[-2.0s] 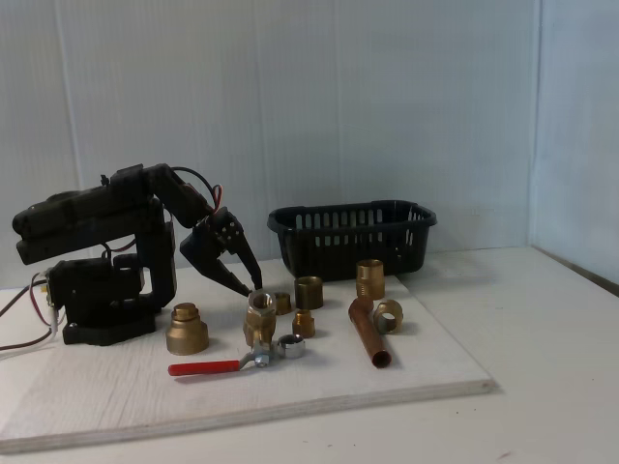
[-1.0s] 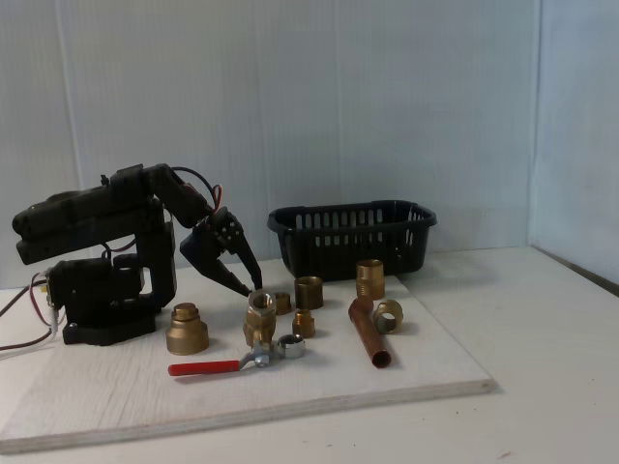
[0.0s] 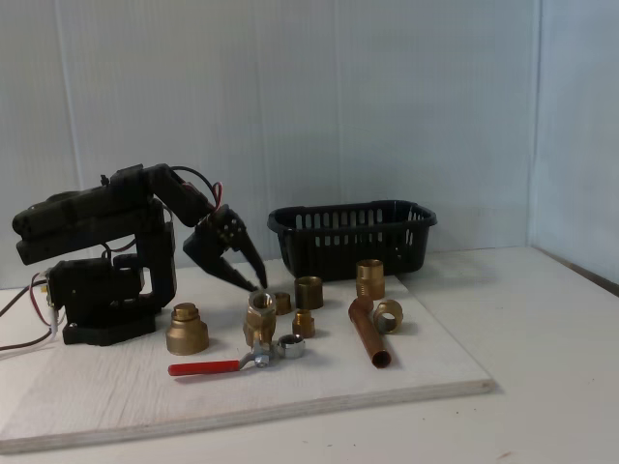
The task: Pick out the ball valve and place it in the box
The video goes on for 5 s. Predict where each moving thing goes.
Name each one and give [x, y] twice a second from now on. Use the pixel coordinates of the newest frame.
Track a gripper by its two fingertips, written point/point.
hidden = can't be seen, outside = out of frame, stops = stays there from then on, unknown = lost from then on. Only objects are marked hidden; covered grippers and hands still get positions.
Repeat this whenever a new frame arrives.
gripper: [262, 293]/[263, 293] [287, 226]/[287, 225] [297, 157]/[297, 157] [276, 186]/[276, 186] [253, 223]/[254, 223] [223, 256]/[241, 255] [227, 267]/[267, 264] [226, 307]/[266, 303] [219, 314]/[260, 309] [220, 322]/[260, 318] [233, 317]/[272, 314]

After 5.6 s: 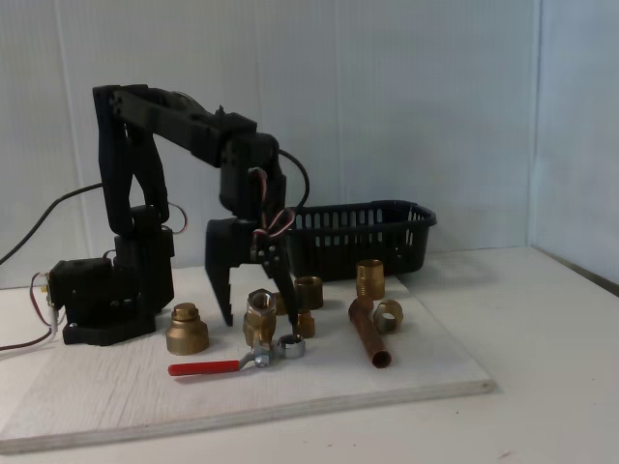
brass ball valve with red handle: [248, 337] [248, 337] [248, 337] [248, 337] [246, 338] [242, 338] [239, 338] [238, 338] [238, 327] [239, 303] [248, 263]
gripper: [234, 326]/[274, 328] [227, 331]/[267, 329] [229, 337]/[269, 336] [232, 341]/[273, 339] [233, 342]/[274, 340] [237, 352]/[278, 348] [237, 352]/[252, 350] [237, 352]/[252, 350] [237, 352]/[252, 350] [240, 304]/[255, 303] [247, 275]/[262, 276]

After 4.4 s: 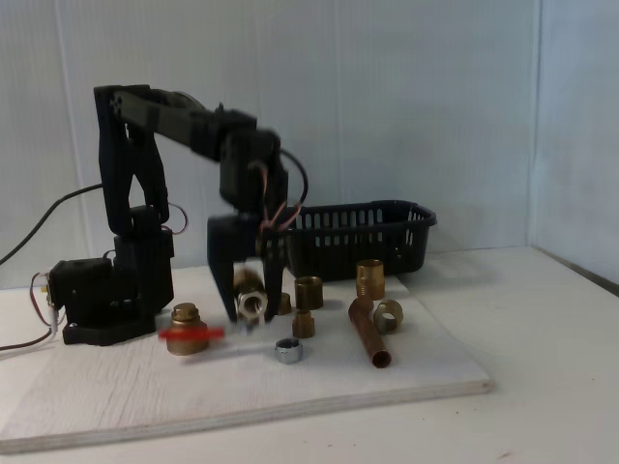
brass ball valve with red handle: [238, 311] [242, 268] [273, 246] [301, 206] [315, 171] [344, 184] [353, 189] [347, 219] [348, 237] [381, 247] [396, 249]
black plastic basket: [352, 239] [352, 239] [352, 239] [352, 239] [352, 239] [352, 239] [352, 239] [352, 239] [352, 239] [358, 238] [367, 234]
gripper: [237, 324]/[252, 323] [240, 280]/[255, 280] [271, 260]/[285, 259] [311, 217]/[324, 214] [324, 180]/[335, 175] [351, 189]/[362, 183] [358, 194]/[369, 189] [352, 223]/[363, 220] [353, 243]/[364, 240] [358, 236]/[378, 230] [357, 236]/[377, 230]

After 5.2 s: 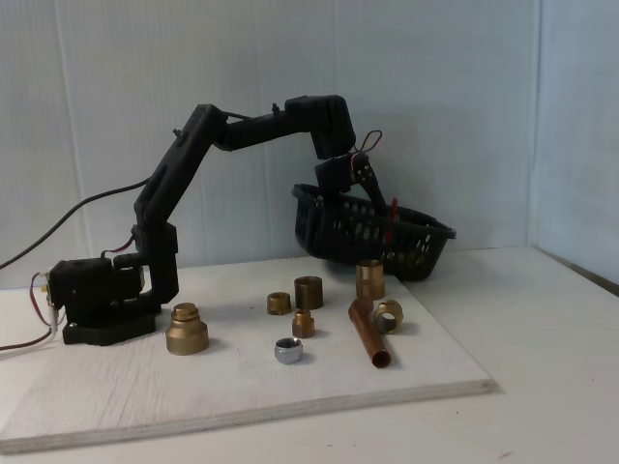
brass ball valve with red handle: [402, 249] [402, 249] [402, 249] [402, 249] [399, 248] [398, 247] [391, 248] [380, 249] [374, 250] stops
black plastic basket: [370, 233] [370, 233] [370, 233] [370, 233] [367, 236] [365, 238] [359, 239] [348, 241] [343, 242] stops
gripper: [357, 236]/[377, 230] [350, 214]/[370, 208] [349, 207]/[367, 202] [336, 226]/[336, 226] [312, 211]/[312, 211] [307, 225]/[308, 225] [294, 235]/[295, 235] [294, 250]/[294, 250] [290, 259]/[290, 259] [279, 239]/[279, 239] [276, 242]/[276, 242]

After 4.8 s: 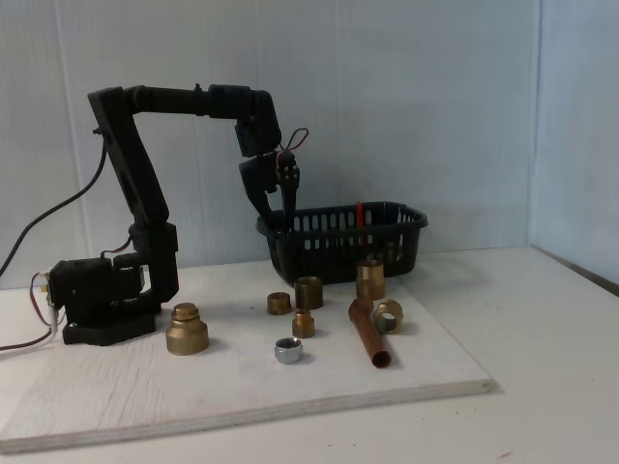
gripper: [279, 240]/[279, 240] [273, 244]/[274, 244] [270, 247]/[270, 247] [268, 248]/[268, 248] [262, 239]/[262, 239] [262, 237]/[262, 237] [268, 233]/[268, 233] [268, 235]/[293, 226] [299, 215]/[324, 203] [279, 197]/[287, 194] [244, 197]/[244, 197]

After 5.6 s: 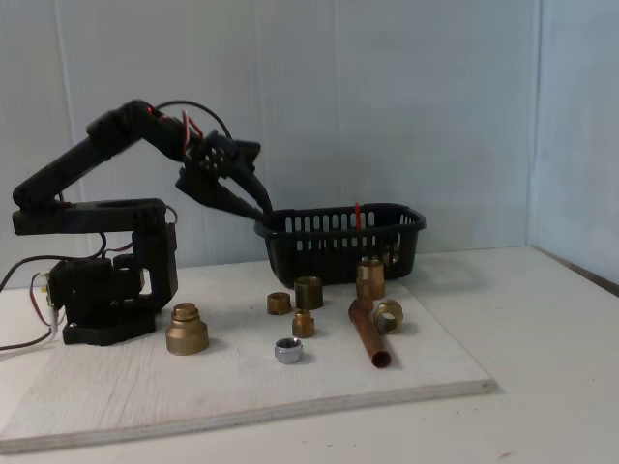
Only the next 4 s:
gripper: [269, 217]/[269, 217] [274, 255]/[275, 255] [277, 290]/[277, 290] [277, 289]/[277, 289] [271, 285]/[271, 285] [273, 284]/[273, 284] [262, 293]/[263, 293] stops

